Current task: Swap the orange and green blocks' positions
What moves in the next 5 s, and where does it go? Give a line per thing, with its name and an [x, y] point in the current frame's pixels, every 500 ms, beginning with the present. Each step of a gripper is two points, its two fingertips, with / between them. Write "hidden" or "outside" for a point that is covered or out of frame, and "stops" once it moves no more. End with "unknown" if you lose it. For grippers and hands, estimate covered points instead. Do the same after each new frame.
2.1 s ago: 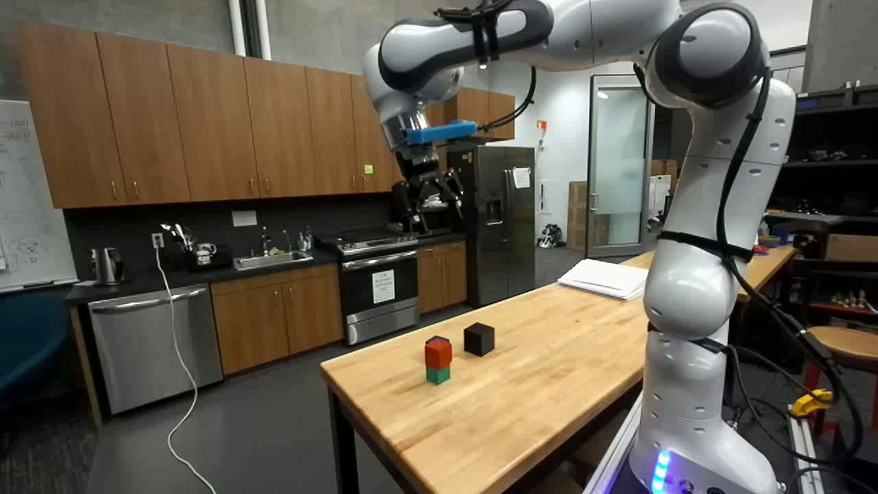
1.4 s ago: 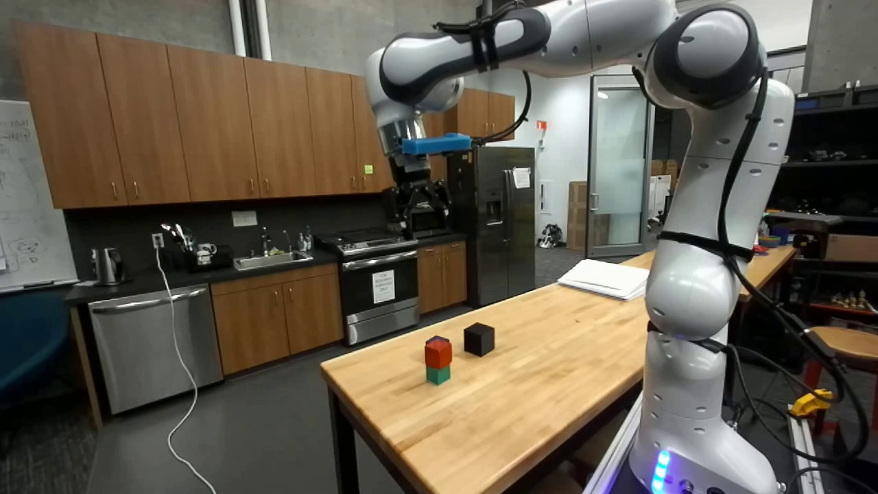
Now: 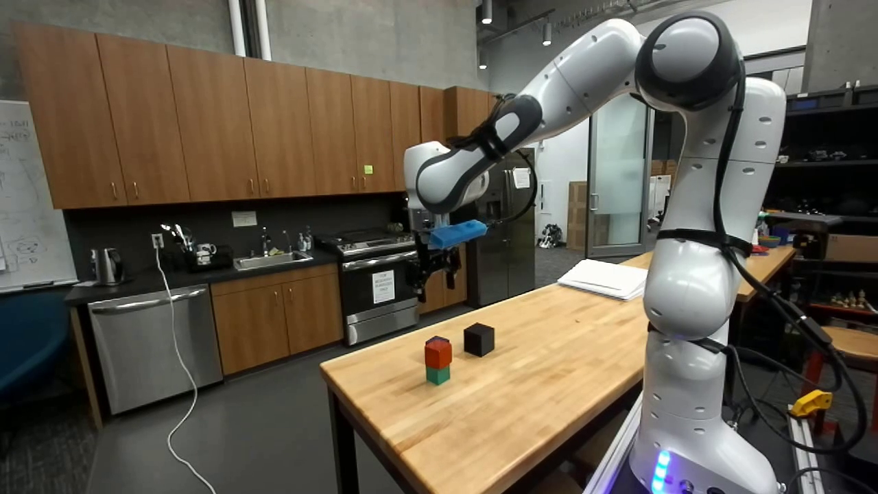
orange block: [438, 354] [438, 354] [438, 354] [438, 354] [438, 354] [438, 354] [434, 349] [448, 340] [472, 349] [473, 355] [476, 366]
gripper: [450, 290]/[424, 302] [454, 306]/[428, 319] [454, 321]/[429, 334] [455, 333]/[431, 348] [450, 339]/[427, 353] [449, 347]/[429, 359] [439, 343]/[425, 352] [454, 333]/[440, 341] [480, 344]/[466, 353] [481, 350]/[467, 358] [480, 351]/[460, 361]

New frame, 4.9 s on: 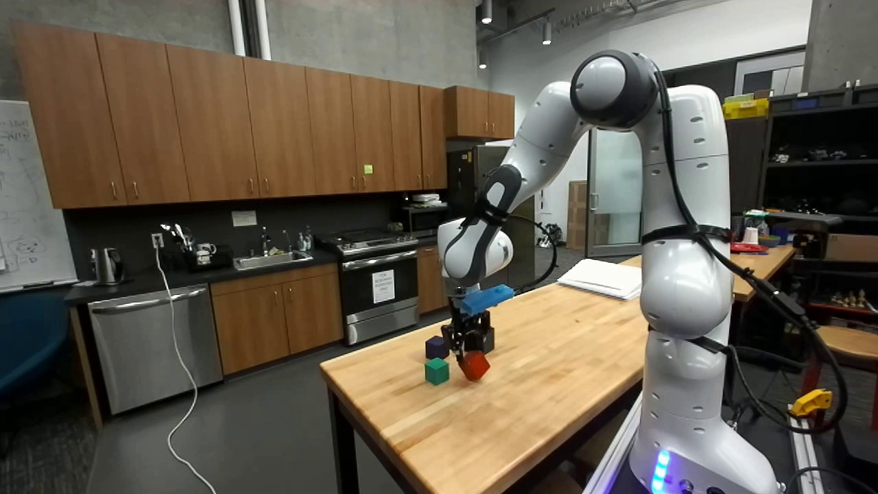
green block: [438, 372] [438, 372] [438, 372] [438, 372] [438, 371] [441, 360] [444, 350] [454, 342] [469, 343] [479, 344] [484, 350]
gripper: [481, 352]/[462, 362] [466, 340]/[440, 352] [450, 340]/[425, 353] [448, 350]/[423, 364] [444, 353]/[420, 367] [440, 363]/[427, 371] [441, 350]/[429, 358] [458, 330]/[446, 337] [473, 333]/[461, 340] [482, 337]/[470, 345] [487, 342]/[476, 350]

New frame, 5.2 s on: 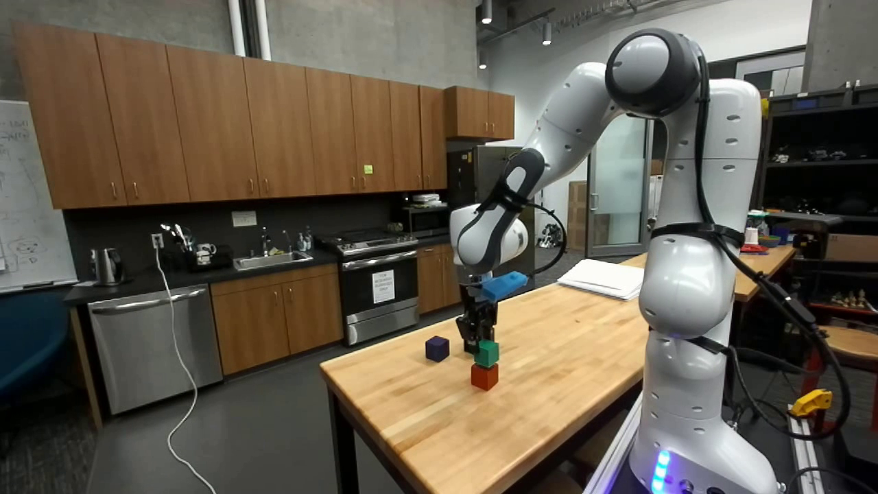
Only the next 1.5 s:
gripper: [487, 345]/[477, 352] [486, 339]/[471, 350] [483, 313]/[462, 326] [489, 283]/[467, 295]

